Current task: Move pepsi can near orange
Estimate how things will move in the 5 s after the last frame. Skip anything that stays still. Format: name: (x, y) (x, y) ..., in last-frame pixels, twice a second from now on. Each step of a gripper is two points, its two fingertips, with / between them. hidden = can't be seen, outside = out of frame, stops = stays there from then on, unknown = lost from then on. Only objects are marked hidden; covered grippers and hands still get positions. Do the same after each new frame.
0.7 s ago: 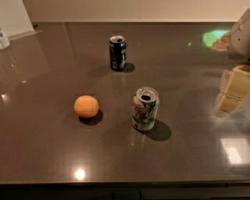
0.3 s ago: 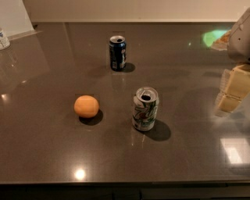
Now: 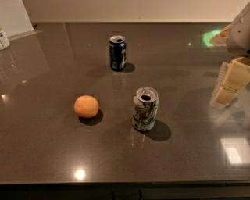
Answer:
robot gripper: (215, 106)/(211, 42) (202, 88)/(205, 33) (185, 75)/(193, 29) (167, 65)/(179, 29) (148, 55)/(164, 29) (137, 54)/(154, 29) (125, 53)/(144, 30) (120, 53)/(137, 32) (115, 54)/(132, 34) (112, 56)/(127, 37) (112, 54)/(123, 39)

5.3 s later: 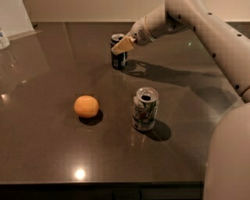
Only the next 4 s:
blue pepsi can: (119, 52) (120, 55) (121, 58) (120, 63) (114, 70) (109, 76) (104, 80) (104, 84) (104, 87)
robot gripper: (113, 52)/(121, 39) (115, 56)/(122, 43) (117, 60)/(123, 46) (117, 66)/(122, 50) (113, 73)/(117, 56) (108, 79)/(111, 61) (104, 84)/(106, 65) (103, 88)/(105, 69) (103, 90)/(105, 72)

